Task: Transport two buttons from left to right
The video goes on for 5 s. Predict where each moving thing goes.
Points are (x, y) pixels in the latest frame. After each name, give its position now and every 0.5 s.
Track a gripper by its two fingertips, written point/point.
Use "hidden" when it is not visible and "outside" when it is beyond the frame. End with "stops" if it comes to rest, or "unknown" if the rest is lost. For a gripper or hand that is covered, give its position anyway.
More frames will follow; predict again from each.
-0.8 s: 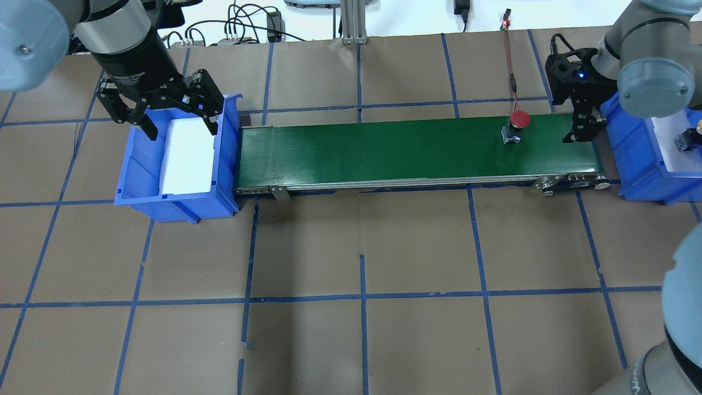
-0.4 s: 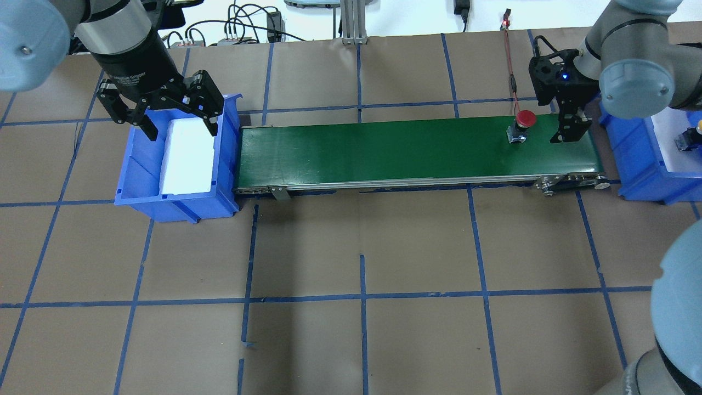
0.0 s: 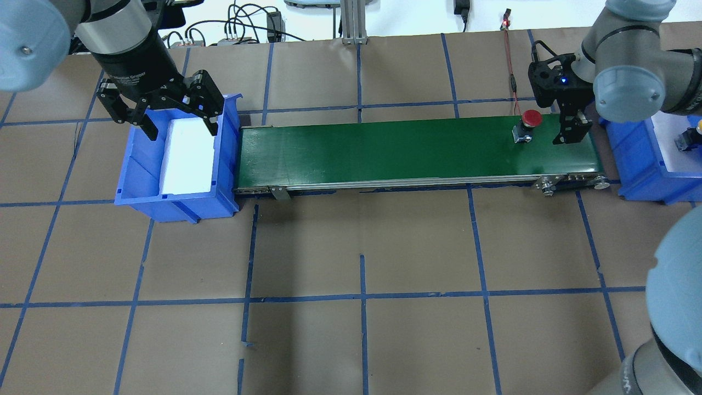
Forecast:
red push button with black base: (526, 126) (532, 125) (540, 125) (547, 124) (554, 120) (561, 116) (621, 97) (672, 93) (674, 116) (668, 123) (663, 130)
robot's right gripper: (557, 141)/(546, 107) (558, 144)/(547, 110) (559, 144)/(548, 110) (559, 143)/(548, 110) (559, 143)/(548, 110) (564, 132)/(558, 117) (606, 99)/(601, 82) (683, 103)/(678, 86) (672, 132)/(666, 116) (661, 144)/(655, 128) (682, 127)/(672, 92)

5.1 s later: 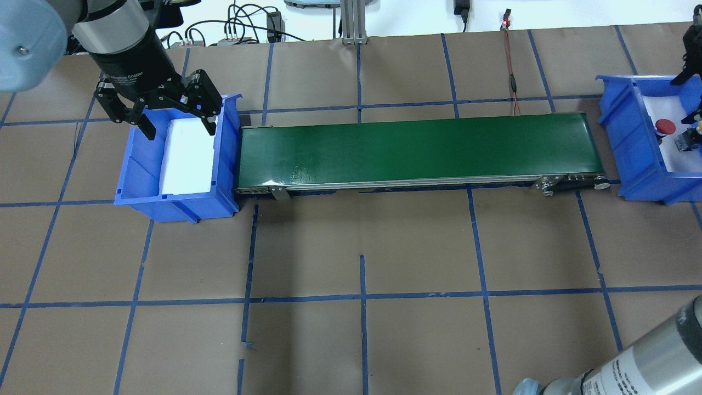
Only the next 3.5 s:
robot's right gripper: (687, 118)/(677, 82) (643, 91)/(648, 56) (530, 97)/(566, 72) (475, 108)/(528, 93) (471, 112)/(524, 100) (473, 116)/(526, 104) (477, 123)/(528, 110) (478, 129)/(528, 115)

